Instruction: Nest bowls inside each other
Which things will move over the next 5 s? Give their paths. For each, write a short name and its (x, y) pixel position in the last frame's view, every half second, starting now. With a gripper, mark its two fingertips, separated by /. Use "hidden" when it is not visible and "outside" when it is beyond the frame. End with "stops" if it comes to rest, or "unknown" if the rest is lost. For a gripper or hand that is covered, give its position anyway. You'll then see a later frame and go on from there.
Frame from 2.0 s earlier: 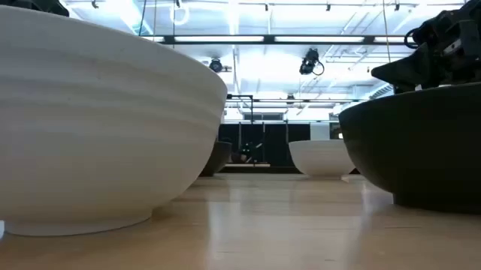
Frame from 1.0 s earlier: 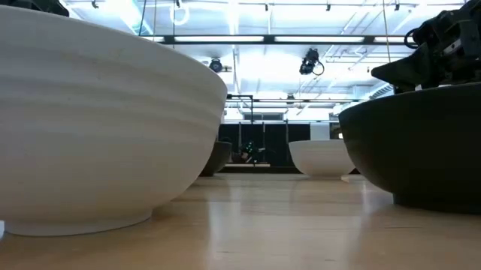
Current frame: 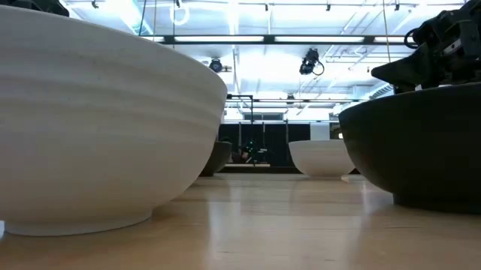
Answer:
robot's left gripper: (125, 58)/(122, 55) (125, 58)/(122, 55) (125, 58)/(122, 55) (125, 58)/(122, 55) (125, 58)/(122, 55) (125, 56)/(122, 53) (126, 50)/(124, 44) (123, 47)/(123, 42) (115, 48)/(118, 43) (117, 81)/(121, 78) (124, 95)/(129, 93)
robot's right gripper: (371, 74)/(371, 75) (371, 74)/(371, 75) (371, 74)/(371, 75) (371, 74)/(371, 75) (371, 74)/(371, 75) (371, 72)/(371, 73) (367, 48)/(367, 49) (366, 78)/(367, 81) (352, 97)/(358, 99) (340, 123)/(346, 124) (342, 142)/(348, 143)

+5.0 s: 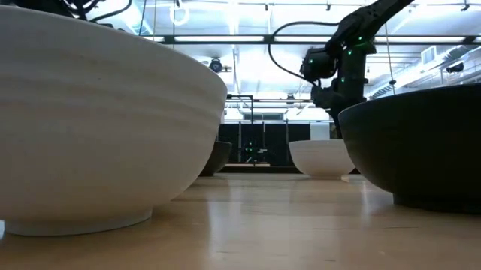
black bowl: (446, 147) (446, 147) (446, 147) (446, 147) (446, 147) (430, 147) (390, 149) (350, 150) (322, 152) (316, 155) (320, 156)
white ribbed bowl: (325, 158) (328, 159) (328, 159) (325, 156) (336, 120) (350, 80) (341, 97) (333, 114) (323, 128) (315, 135) (319, 136)
robot's left gripper: (124, 95)/(129, 93) (128, 97)/(133, 95) (129, 98)/(134, 96) (130, 97)/(134, 95) (133, 95)/(136, 93) (133, 95)/(135, 94) (132, 97)/(135, 95) (133, 97)/(135, 96) (133, 97)/(135, 96) (136, 103)/(137, 102) (159, 105)/(161, 104)
robot's right gripper: (342, 142)/(348, 143) (346, 136)/(353, 137) (348, 156)/(354, 156) (343, 163)/(345, 163) (348, 132)/(348, 132) (402, 78)/(402, 78) (456, 103)/(456, 103) (382, 152)/(382, 152) (337, 159)/(337, 159) (322, 142)/(325, 143) (335, 138)/(339, 141)

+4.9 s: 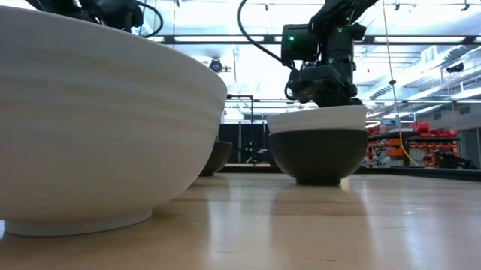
white ribbed bowl: (318, 136) (325, 139) (326, 146) stops
dark grey bowl: (200, 158) (200, 158) (200, 158) (200, 158) (200, 158) (200, 158) (201, 154) (206, 134) (204, 121) (198, 111) (183, 84)
robot's left gripper: (154, 109)/(156, 109) (157, 111)/(162, 108) (175, 101)/(180, 98) (175, 126)/(180, 123) (171, 145)/(177, 143) (174, 156)/(180, 154) (182, 155)/(182, 155) (195, 133)/(196, 133) (185, 125)/(185, 125) (185, 118)/(185, 118) (172, 92)/(173, 92)
robot's right gripper: (332, 139)/(336, 141) (342, 137)/(346, 140) (340, 125)/(344, 128) (331, 98)/(334, 101) (321, 94)/(324, 97) (314, 94)/(318, 96) (318, 87)/(320, 89) (344, 112)/(344, 112) (351, 140)/(351, 140) (332, 142)/(332, 142) (319, 140)/(319, 140)

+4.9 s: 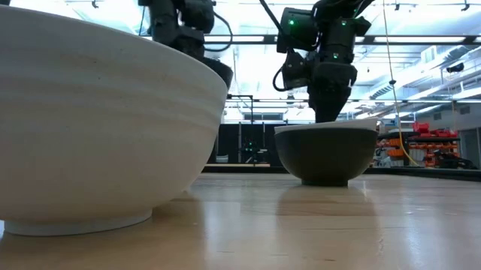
dark grey bowl: (185, 86) (175, 76) (170, 82) (180, 111) (200, 128) (223, 130) (227, 144) (222, 147) stops
dark grey bowl: hidden hidden hidden (184, 153) (199, 154) (225, 155) (226, 155) (221, 156) stops
robot's left gripper: (175, 95)/(175, 94) (158, 88)/(158, 88) (155, 83)/(155, 83) (140, 116)/(140, 116) (174, 140)/(174, 140) (199, 136)/(201, 135) (198, 136)/(204, 133) (178, 115)/(185, 112) (130, 72)/(139, 64) (82, 78)/(94, 68) (73, 113)/(84, 106)
robot's right gripper: (320, 140)/(320, 140) (321, 138)/(321, 138) (319, 77)/(319, 77) (329, 62)/(329, 62) (329, 66)/(329, 66) (326, 69)/(326, 69) (326, 68)/(326, 68) (328, 64)/(328, 64) stops

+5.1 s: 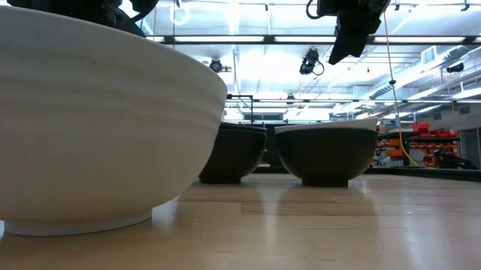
white ribbed bowl: (77, 121) (76, 122) (87, 124) (164, 86) (207, 80) (217, 98) (222, 111) (228, 121) (229, 127) (229, 130) (228, 133)
robot's left gripper: (73, 112)/(85, 105) (72, 139)/(84, 133) (81, 171)/(86, 169) (144, 126)/(144, 126) (188, 87)/(188, 87) (195, 100)/(195, 100) (208, 127)/(208, 127) (208, 129)/(209, 129) (206, 130)/(213, 127) (205, 114)/(216, 108) (201, 116)/(212, 111)
robot's right gripper: (332, 64)/(332, 64) (333, 64)/(332, 64) (332, 64)/(332, 64) (332, 64)/(332, 64) (332, 64)/(332, 64) (332, 62)/(332, 62) (330, 61)/(329, 61) (330, 61)/(330, 61) (330, 61)/(330, 61) (329, 61)/(329, 61) (300, 65)/(300, 65)

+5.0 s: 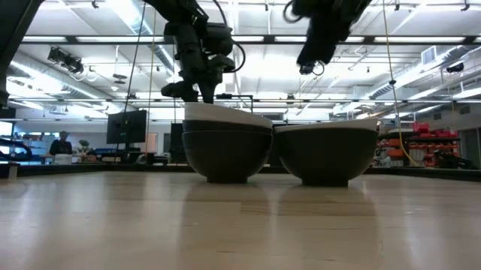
black bowl: (325, 156) (325, 156) (325, 156) (325, 156) (328, 156) (331, 156) (333, 156) (334, 156) (336, 156) (336, 157) (334, 150)
white ribbed bowl: (326, 149) (326, 149) (326, 149) (326, 149) (329, 149) (332, 149) (334, 149) (335, 146) (336, 144) (336, 144) (335, 135)
robot's left gripper: (201, 116)/(212, 111) (200, 85)/(207, 79) (188, 98)/(195, 94) (186, 110)/(193, 106) (189, 122)/(194, 120) (196, 101)/(201, 98) (189, 104)/(193, 102) stops
robot's right gripper: (300, 65)/(300, 65) (286, 88)/(286, 88) (287, 86)/(287, 86) (287, 82)/(287, 83) (287, 80)/(287, 80) (307, 93)/(306, 94) (342, 103)/(342, 104) (347, 116)/(347, 119) (349, 134)/(348, 136) (347, 121)/(347, 123) (347, 140)/(346, 141)

